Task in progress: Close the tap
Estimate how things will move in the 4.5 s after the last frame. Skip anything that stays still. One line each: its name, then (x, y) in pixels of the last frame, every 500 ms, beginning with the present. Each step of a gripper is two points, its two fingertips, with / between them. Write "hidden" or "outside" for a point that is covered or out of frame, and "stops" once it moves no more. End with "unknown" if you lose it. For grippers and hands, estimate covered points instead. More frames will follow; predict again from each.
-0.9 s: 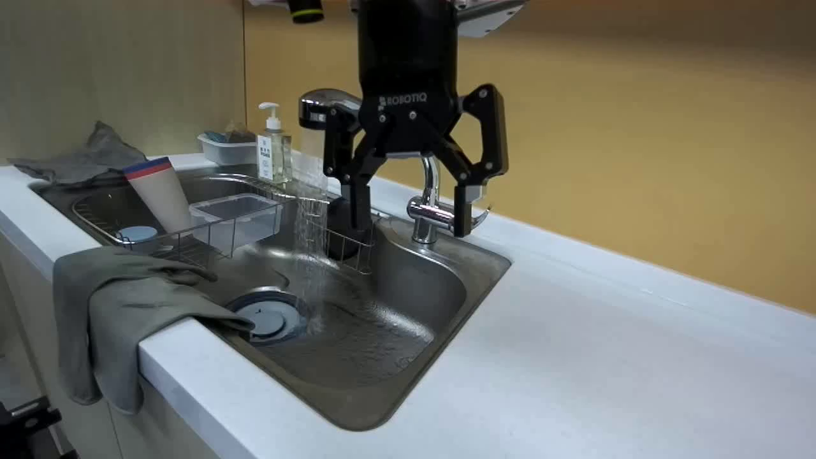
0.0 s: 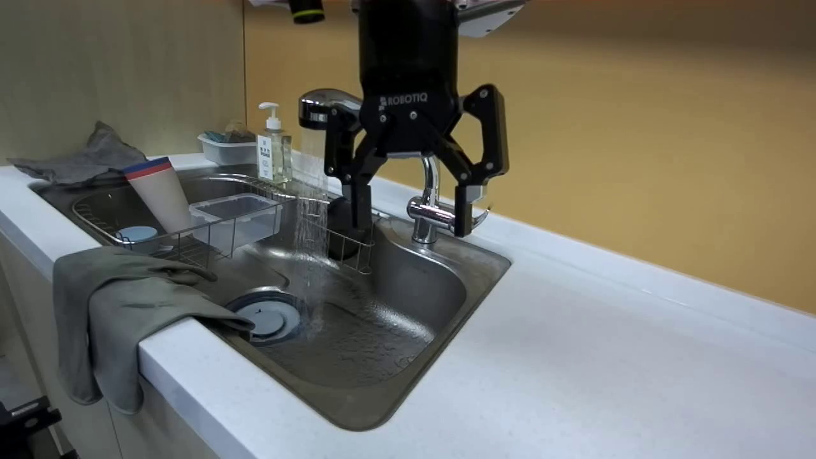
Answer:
black robot gripper: (361, 229)/(462, 236) (423, 205)/(516, 209) (462, 181)/(537, 186) (468, 182)/(534, 192) (475, 182)/(531, 199) (476, 183)/(524, 204) (467, 185)/(509, 209) (456, 186)/(495, 212) (445, 183)/(484, 212) (436, 180)/(476, 209)

